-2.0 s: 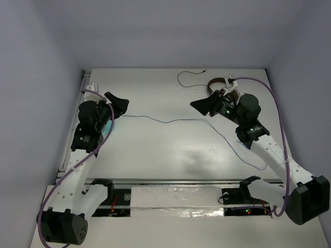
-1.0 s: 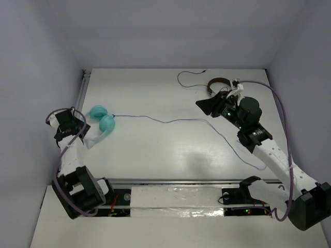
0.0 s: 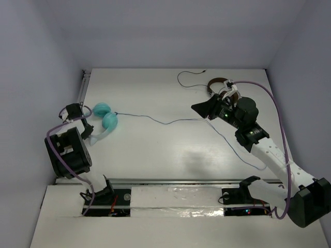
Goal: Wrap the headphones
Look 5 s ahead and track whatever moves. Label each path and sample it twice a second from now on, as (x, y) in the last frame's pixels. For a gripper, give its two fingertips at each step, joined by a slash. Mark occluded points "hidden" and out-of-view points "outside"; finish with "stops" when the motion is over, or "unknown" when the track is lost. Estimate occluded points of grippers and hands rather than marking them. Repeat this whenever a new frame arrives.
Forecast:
teal cat-ear headphones with blue cable: (102, 122) (132, 115) (146, 93) (150, 87) (150, 76) (149, 63) (139, 43) (133, 42) (131, 68) (150, 96) (164, 115)
robot's left gripper: (88, 137)/(90, 135) (116, 121)/(118, 120) (129, 96)/(131, 95) (131, 90)/(133, 90) (132, 78)/(134, 78) (128, 66)/(130, 66) (114, 41)/(116, 40) (111, 44)/(113, 43) (115, 78)/(116, 76) (135, 103)/(138, 102) (149, 121)/(151, 120)
robot's right gripper: (191, 106)/(194, 105) (193, 105)/(193, 105) (185, 111)/(192, 106) (177, 121)/(182, 118) (173, 123)/(178, 120) (170, 120)/(175, 118) (172, 123)/(178, 121) (172, 129)/(176, 129) (170, 130)/(170, 130) (153, 141)/(153, 141) (161, 126)/(161, 126)

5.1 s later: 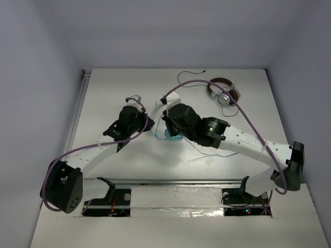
teal cat-ear headphones with blue cable: (168, 120) (175, 129) (175, 128) (175, 128) (174, 116) (173, 106) (166, 88) (153, 68) (149, 66) (146, 76) (160, 103)
robot's left gripper: (152, 122)/(154, 122) (154, 128)/(156, 128) (154, 128)/(156, 128) (157, 128)/(159, 127) (155, 112)/(157, 112) (155, 103)/(157, 103) (144, 85)/(146, 84) (128, 67)/(130, 67) (127, 64)/(129, 63) (123, 87)/(125, 86) (136, 109)/(138, 108)
robot's right gripper: (166, 122)/(166, 122) (182, 107)/(182, 107) (190, 105)/(190, 105) (193, 109)/(193, 109) (188, 113)/(188, 113) (176, 114)/(184, 112) (176, 117)/(184, 115) (175, 126)/(181, 124) (172, 133)/(172, 133) (150, 151)/(150, 151) (149, 152)/(149, 152)

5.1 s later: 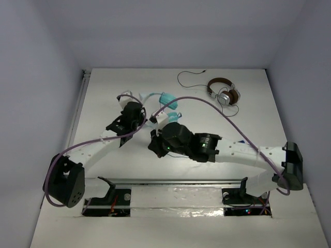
teal cat-ear headphones with blue cable: (163, 109) (170, 129) (173, 135) (176, 142) (177, 130) (175, 117) (169, 85) (164, 63) (165, 62) stops
robot's left gripper: (140, 115)/(143, 115) (145, 129)/(148, 129) (149, 140)/(151, 139) (154, 138)/(157, 138) (154, 132)/(156, 132) (154, 113)/(156, 114) (143, 79)/(146, 79) (139, 61)/(141, 61) (140, 61)/(142, 61) stops
robot's right gripper: (148, 146)/(148, 146) (160, 137)/(160, 137) (175, 120)/(175, 120) (187, 114)/(187, 114) (193, 113)/(194, 113) (178, 119)/(181, 118) (173, 126)/(176, 125) (171, 132)/(174, 131) (164, 132)/(170, 129) (162, 134)/(168, 132) (160, 133)/(166, 132)

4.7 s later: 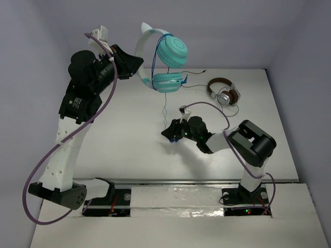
teal cat-ear headphones with blue cable: (164, 59) (164, 60) (165, 59) (165, 59) (165, 61) (164, 61) (164, 61) (164, 62) (162, 61) (155, 55) (150, 69)
robot's left gripper: (140, 59)/(142, 58) (140, 59)/(142, 59) (140, 59)/(143, 59) (141, 59)/(143, 59) (140, 60)/(143, 59) (140, 60)/(142, 59) (139, 60)/(142, 59) (139, 60)/(142, 60) (137, 60)/(140, 59) (127, 42)/(130, 41) (125, 74)/(128, 73)
robot's right gripper: (161, 133)/(166, 131) (161, 132)/(167, 130) (164, 131)/(168, 129) (162, 132)/(169, 129) (162, 130)/(168, 129) (166, 129)/(169, 128) (168, 132)/(174, 131) (165, 128)/(171, 127) (165, 128)/(165, 128) (152, 154)/(152, 154) (148, 166)/(148, 166)

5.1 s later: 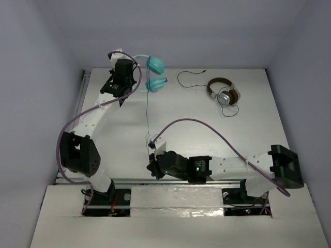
teal cat-ear headphones with blue cable: (150, 73) (168, 104) (177, 129) (182, 142) (185, 144) (182, 143) (180, 137) (174, 109) (168, 102) (171, 105) (171, 107)
robot's left gripper: (125, 79)/(128, 78) (144, 106)/(147, 106) (155, 129)/(158, 129) (161, 139)/(164, 139) (165, 139)/(168, 140) (167, 136)/(169, 136) (167, 131)/(169, 132) (147, 101)/(149, 101) (144, 98)/(147, 98) (149, 101)/(151, 101) (148, 102)/(151, 102)
robot's right gripper: (147, 166)/(147, 166) (153, 140)/(153, 140) (169, 118)/(169, 118) (185, 100)/(185, 100) (199, 94)/(199, 94) (202, 100)/(202, 100) (197, 106)/(198, 106) (194, 115)/(200, 116) (184, 117)/(189, 115) (175, 111)/(182, 106) (173, 111)/(179, 106)

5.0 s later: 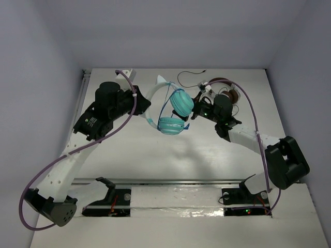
teal cat-ear headphones with blue cable: (171, 107) (172, 109) (173, 110) (174, 110) (174, 111) (174, 109) (176, 100) (174, 98) (172, 110) (174, 111) (171, 111)
robot's left gripper: (148, 102)/(151, 102) (150, 104)/(152, 104) (151, 105)/(154, 105) (151, 105)/(154, 105) (152, 106)/(155, 106) (151, 105)/(153, 105) (153, 99)/(155, 99) (151, 99)/(154, 98) (149, 113)/(151, 112) (152, 114)/(154, 113) (150, 118)/(152, 118)
robot's right gripper: (173, 111)/(179, 106) (173, 112)/(179, 107) (171, 117)/(172, 114) (176, 115)/(180, 110) (172, 116)/(176, 111) (169, 118)/(169, 118) (167, 128)/(167, 128) (164, 134)/(164, 134) (162, 142)/(162, 142) (159, 135)/(159, 135) (160, 126)/(160, 126)

